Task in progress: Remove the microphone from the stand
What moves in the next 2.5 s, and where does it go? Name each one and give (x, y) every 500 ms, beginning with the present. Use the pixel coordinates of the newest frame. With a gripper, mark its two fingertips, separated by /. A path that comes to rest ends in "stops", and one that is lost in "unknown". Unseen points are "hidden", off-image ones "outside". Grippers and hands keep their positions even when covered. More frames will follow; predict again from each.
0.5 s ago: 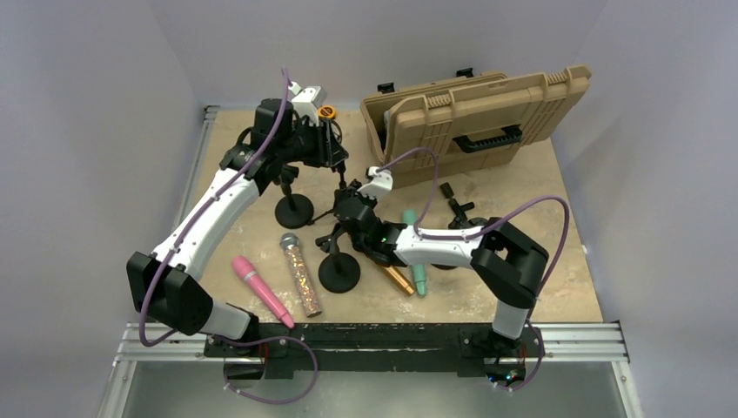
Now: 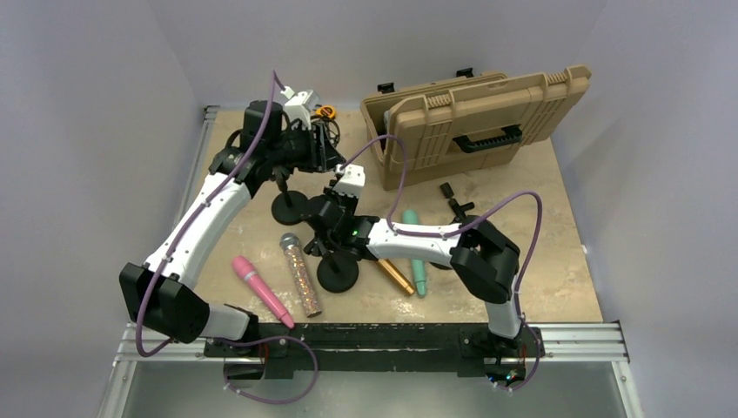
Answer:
robot's left gripper: (336, 160)/(346, 161) (318, 161)/(331, 161) (313, 151)/(331, 152) (315, 149)/(334, 150) (270, 131)/(298, 147) (224, 142)/(262, 163)
robot's right gripper: (336, 193)/(341, 194) (344, 192)/(349, 192) (335, 197)/(359, 192) (359, 188)/(389, 186) (492, 102)/(510, 112) (578, 92)/(587, 106)

